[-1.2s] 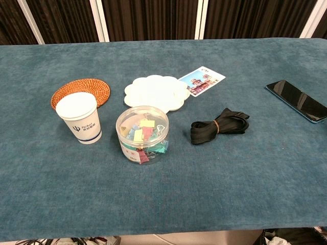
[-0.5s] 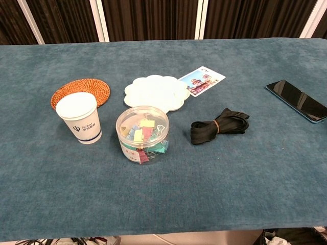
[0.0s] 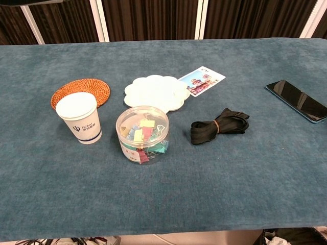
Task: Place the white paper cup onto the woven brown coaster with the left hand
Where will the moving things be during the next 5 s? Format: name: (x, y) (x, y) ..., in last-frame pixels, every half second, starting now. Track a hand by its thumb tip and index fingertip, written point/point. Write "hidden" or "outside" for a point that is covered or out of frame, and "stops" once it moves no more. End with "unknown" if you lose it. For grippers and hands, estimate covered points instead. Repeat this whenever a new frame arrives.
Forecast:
white paper cup: (80, 117) (80, 117) (80, 117) (80, 117) (80, 117) (80, 117) (78, 118) (75, 109) (69, 81) (67, 72) (70, 75)
left black robot hand: outside outside (1, 71)/(34, 32) (10, 120)/(44, 77) (36, 125)/(64, 81) (56, 131)/(83, 90) (67, 131)/(92, 97) (66, 117)/(86, 89) (62, 85)/(75, 62) (63, 74)/(71, 55) (67, 77)/(74, 59)

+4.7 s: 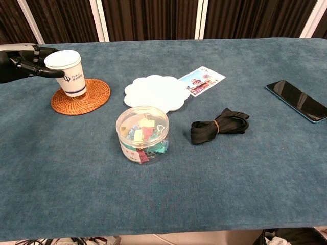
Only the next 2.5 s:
white paper cup: (67, 72) (72, 77) (72, 81) stops
left black robot hand: (64, 74)/(71, 56) (69, 79)/(76, 61) (64, 90)/(77, 62) (29, 81)/(50, 40) outside outside

